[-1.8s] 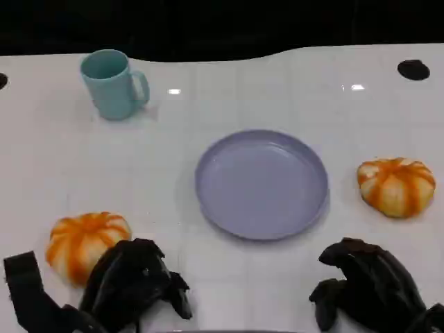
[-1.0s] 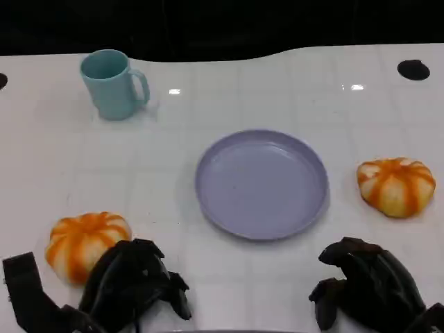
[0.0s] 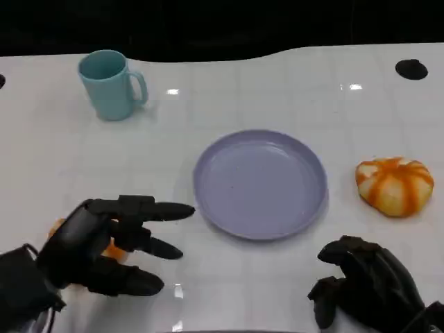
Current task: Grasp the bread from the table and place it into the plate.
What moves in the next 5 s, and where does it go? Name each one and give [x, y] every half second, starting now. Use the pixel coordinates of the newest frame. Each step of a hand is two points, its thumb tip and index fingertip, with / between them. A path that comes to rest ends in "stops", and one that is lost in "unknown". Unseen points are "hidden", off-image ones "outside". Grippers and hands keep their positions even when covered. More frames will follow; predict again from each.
orange striped ring bread: [88, 249] [88, 249] [88, 249] [87, 248] [86, 247] [84, 245] [83, 243] [84, 244] [108, 235] [156, 241] [186, 255]
left black robot hand: [161, 285]/[193, 210] [143, 283]/[165, 183] [129, 280]/[142, 173] [120, 276]/[128, 188] [111, 272]/[113, 203] [100, 259]/[102, 211] [93, 243]/[95, 218] [98, 234]/[95, 223] [116, 226]/[114, 216] [135, 211]/[134, 208] [155, 192]/[152, 199]

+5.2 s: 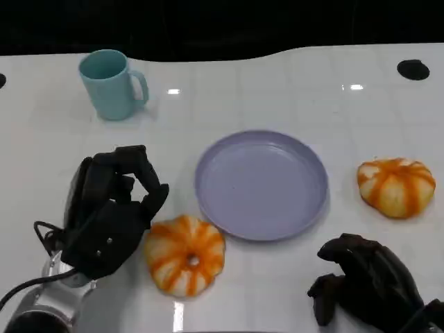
orange striped ring bread: [186, 255] [186, 255] [186, 255] [186, 255] [186, 255] [186, 255] [186, 255] [188, 253] [188, 252] [183, 248] [179, 244]
left black robot hand: [165, 187]/[160, 194] [165, 243]/[159, 198] [165, 264]/[165, 221] [170, 278]/[175, 238] [176, 274]/[181, 229] [179, 275]/[184, 233] [189, 273]/[186, 229] [193, 266]/[189, 232] [198, 256]/[187, 232] [186, 250]/[180, 232] [175, 244]/[173, 231]

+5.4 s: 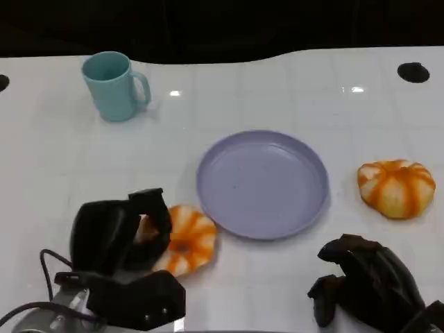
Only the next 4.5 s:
orange striped ring bread: [176, 241] [177, 218] [181, 195] [197, 179] [222, 170] [237, 173] [241, 193] stops
left black robot hand: [166, 239]/[167, 231] [159, 220]/[160, 214] [158, 200]/[160, 195] [179, 177]/[177, 176] [216, 156]/[206, 162] [244, 154]/[230, 153] [249, 172]/[247, 122] [231, 183]/[236, 107] [209, 217]/[207, 164] [186, 251]/[178, 221]

